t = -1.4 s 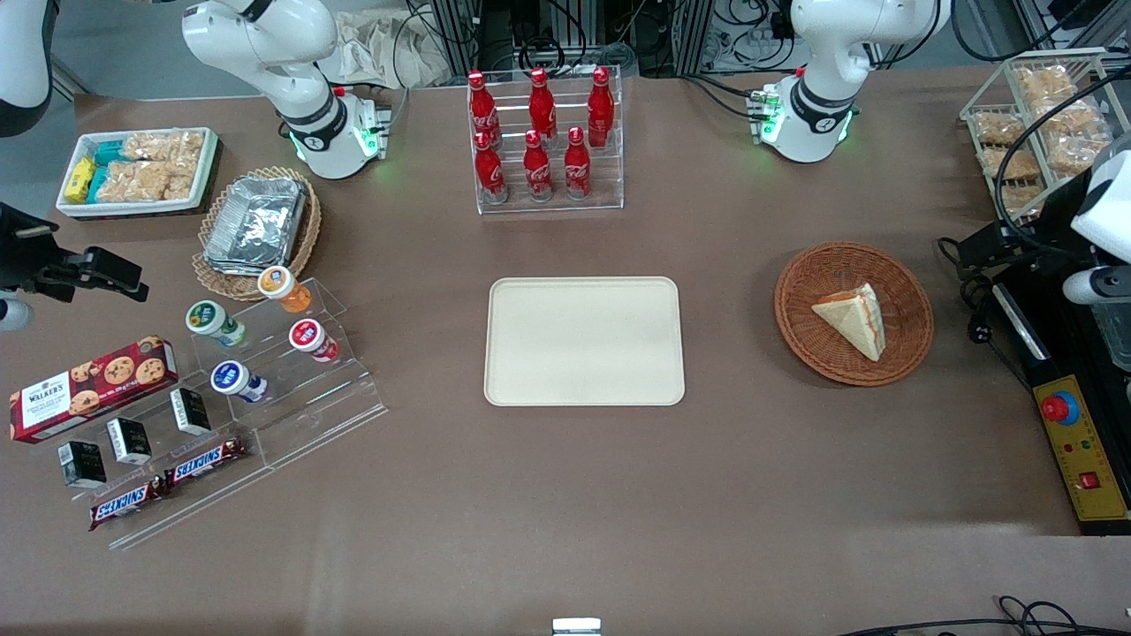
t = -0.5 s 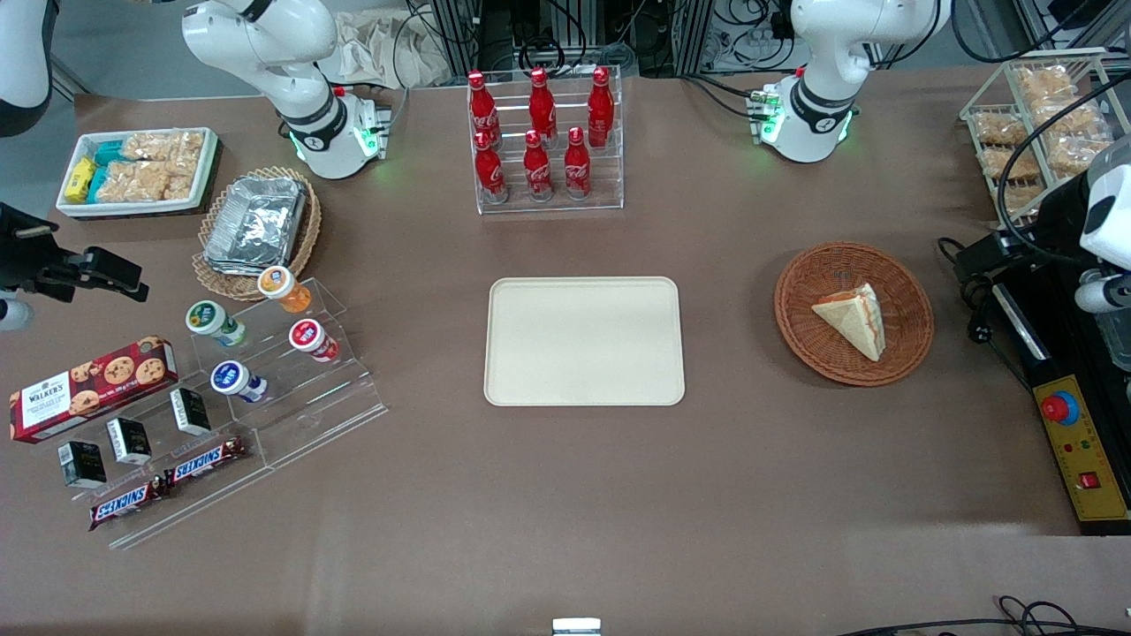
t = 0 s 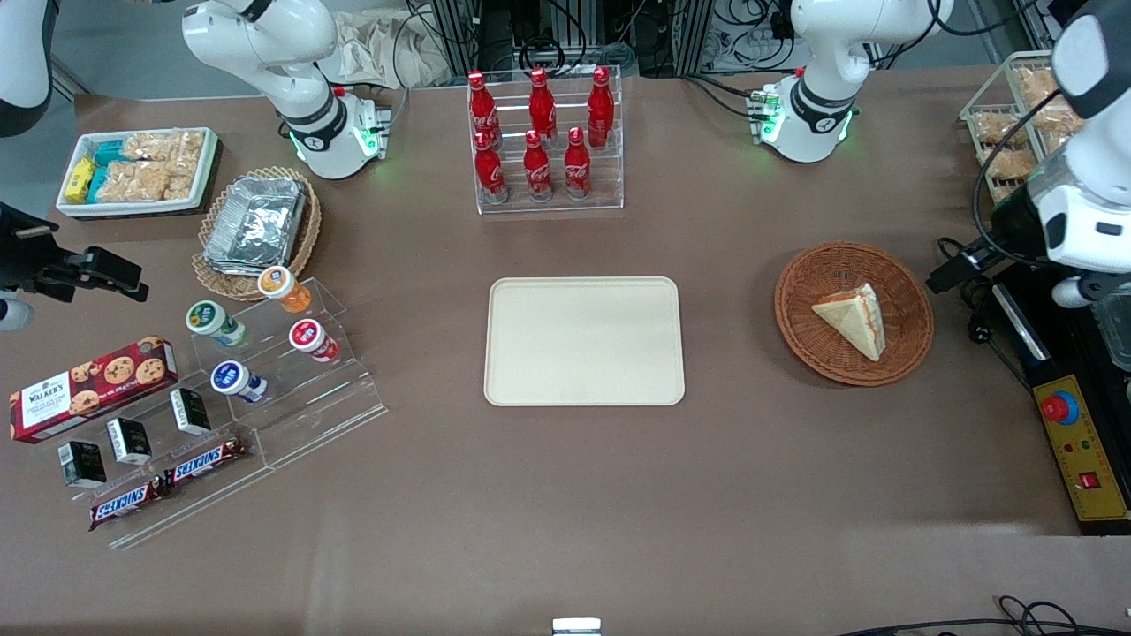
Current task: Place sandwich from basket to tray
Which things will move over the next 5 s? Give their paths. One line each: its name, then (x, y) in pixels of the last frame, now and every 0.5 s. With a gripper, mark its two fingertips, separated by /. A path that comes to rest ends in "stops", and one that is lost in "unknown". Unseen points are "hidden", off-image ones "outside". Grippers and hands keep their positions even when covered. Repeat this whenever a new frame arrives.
triangular sandwich: (854, 318) (854, 318) (854, 318) (854, 318) (854, 318) (854, 318) (854, 318) (858, 315) (900, 289) (941, 264) (971, 242)
gripper: (935, 290)/(983, 258) (893, 290)/(924, 252) (869, 307)/(894, 271) (869, 314)/(889, 277) (867, 316)/(885, 280) (854, 318)/(873, 284) (846, 321)/(859, 300) (847, 319)/(855, 307) (863, 301)/(871, 292) (925, 259)/(936, 250) (957, 232)/(972, 226)

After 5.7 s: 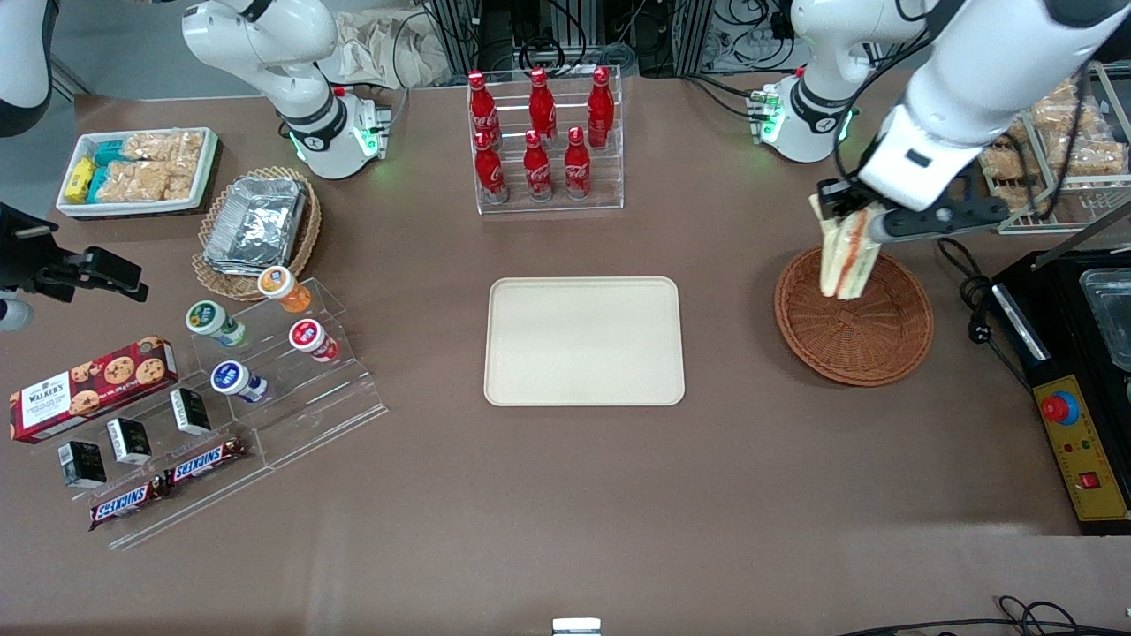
triangular sandwich: (846, 244) (754, 292) (705, 325) (674, 343) (660, 349) stops
gripper: (833, 225)/(851, 222) (747, 263)/(764, 262) (708, 302)/(723, 301) (674, 320)/(687, 319) (662, 336)/(675, 335) (646, 334)/(659, 333) (635, 337)/(672, 333) (630, 339)/(676, 335) (637, 341)/(685, 335) (650, 332)/(704, 318) (721, 285)/(782, 263)

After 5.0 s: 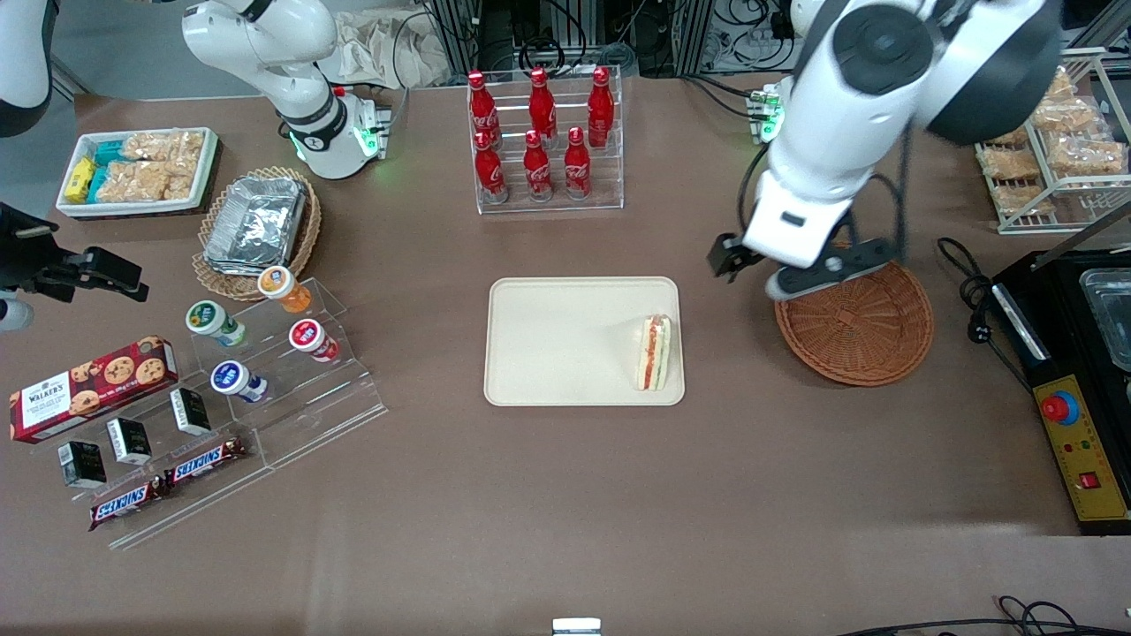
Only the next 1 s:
gripper: (731, 279)/(793, 259) (864, 225)/(937, 217) (911, 217)/(987, 221)

